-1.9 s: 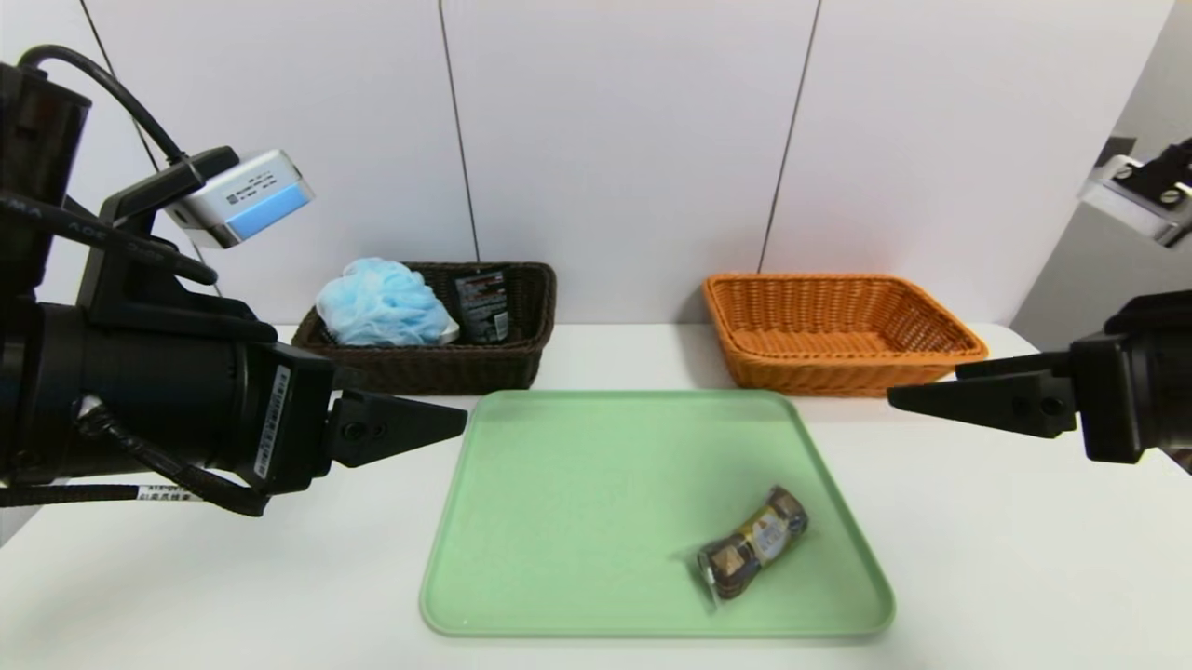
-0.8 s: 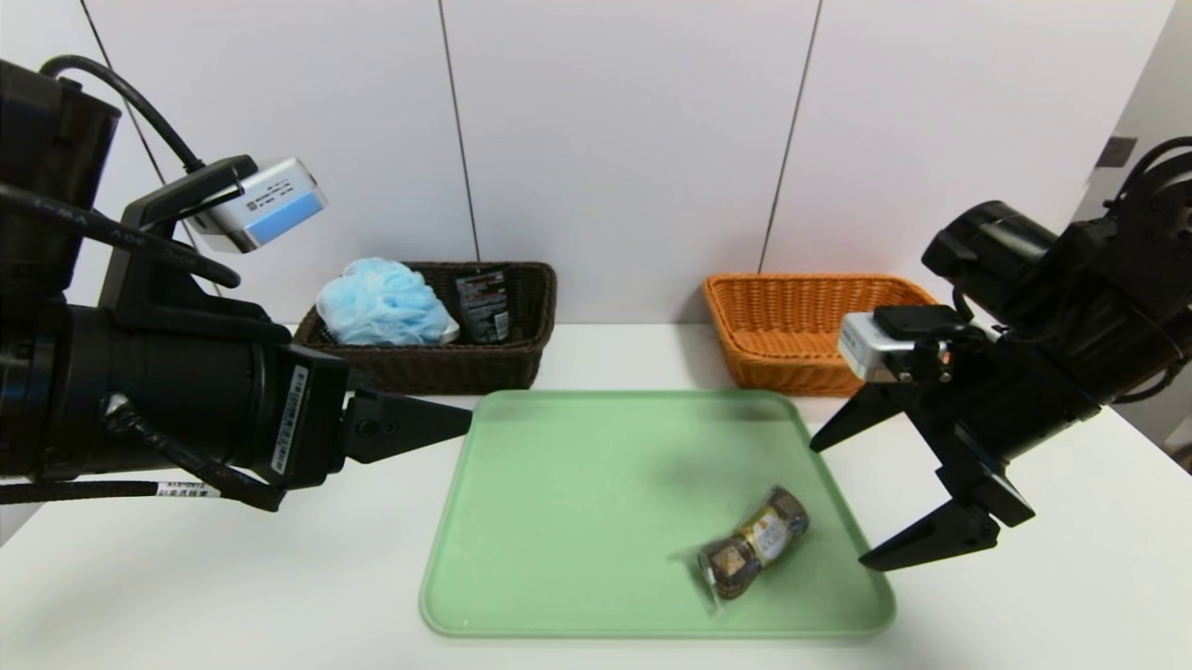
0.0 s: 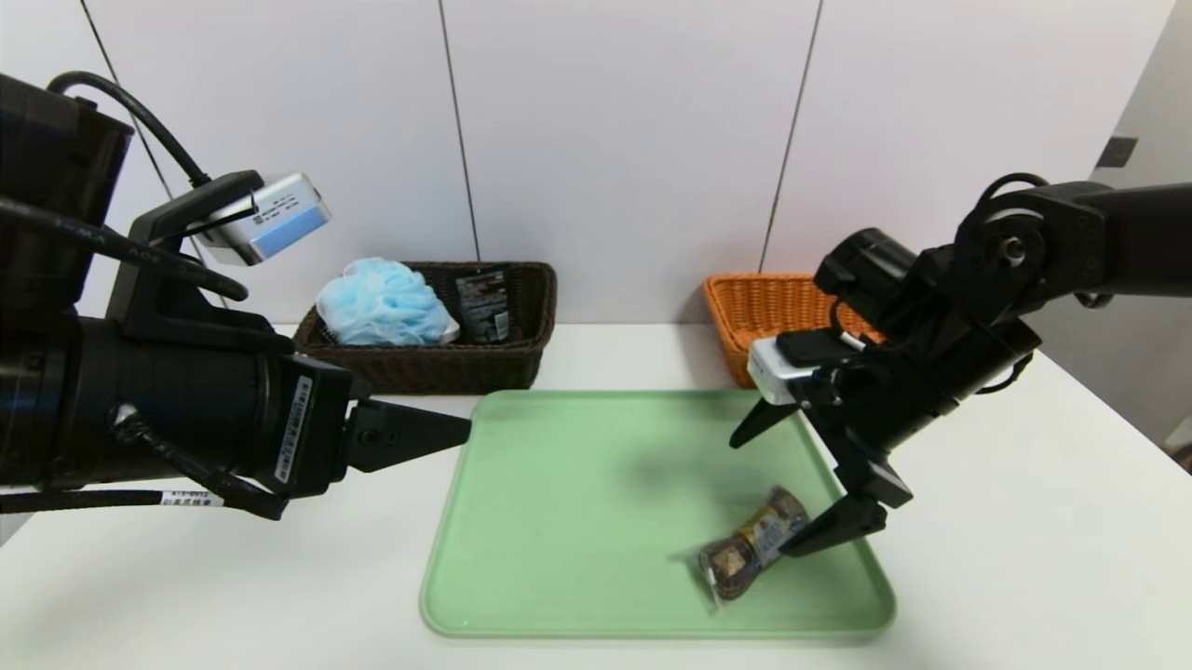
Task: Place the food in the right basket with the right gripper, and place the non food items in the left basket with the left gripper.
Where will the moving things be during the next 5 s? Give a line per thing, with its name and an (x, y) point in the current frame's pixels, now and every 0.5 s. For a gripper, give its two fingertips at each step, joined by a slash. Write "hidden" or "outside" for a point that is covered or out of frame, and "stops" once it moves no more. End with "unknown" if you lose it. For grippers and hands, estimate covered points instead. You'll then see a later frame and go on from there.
wrapped brown snack packet: (752, 545) (752, 545) (752, 545) (752, 545) (752, 545) (752, 545) (752, 545) (749, 544) (748, 523) (753, 461) (790, 367)
left gripper: (469, 434)/(469, 424) (475, 427)/(475, 417) (478, 425)/(478, 416) (481, 425)/(481, 415) (485, 424)/(485, 414) (487, 420)/(487, 411) (489, 418)/(489, 408) (494, 409)/(494, 400) (497, 402)/(497, 393) (498, 392)/(498, 384) (494, 390)/(494, 381)
right gripper: (782, 551)/(730, 443) (779, 577)/(720, 467) (782, 582)/(722, 473) (786, 586)/(725, 478) (783, 593)/(724, 485) (777, 597)/(718, 490) (772, 593)/(716, 493) (762, 577)/(720, 506) (750, 546)/(734, 509) (751, 478)/(748, 450) (780, 382)/(787, 355)

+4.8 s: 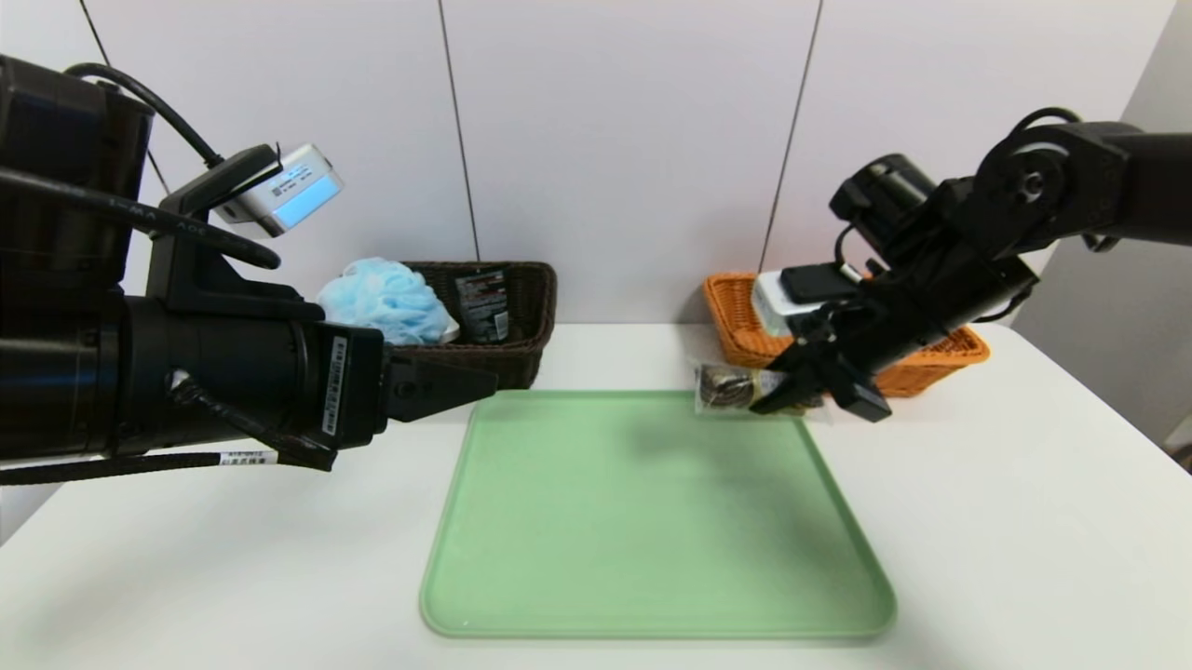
wrapped brown snack packet: (758, 391) (838, 331) (855, 303) (831, 312) (811, 334) (807, 344) stops
left gripper: (495, 387)/(495, 378) (493, 394)/(493, 385) (492, 399)/(492, 390) (492, 400)/(492, 391) (492, 398)/(492, 389) (485, 391)/(485, 382) (429, 359)/(429, 350) (315, 325)/(315, 315) (199, 316)/(199, 307) (113, 351)/(113, 341) (50, 385)/(48, 376)
right gripper: (751, 408)/(756, 380) (823, 345)/(833, 318) (841, 313)/(849, 291) (825, 322)/(827, 299) (815, 338)/(818, 306) (828, 337)/(833, 272) (892, 332)/(908, 253) (1019, 330)/(1056, 250) (1173, 316)/(1190, 238) outside outside

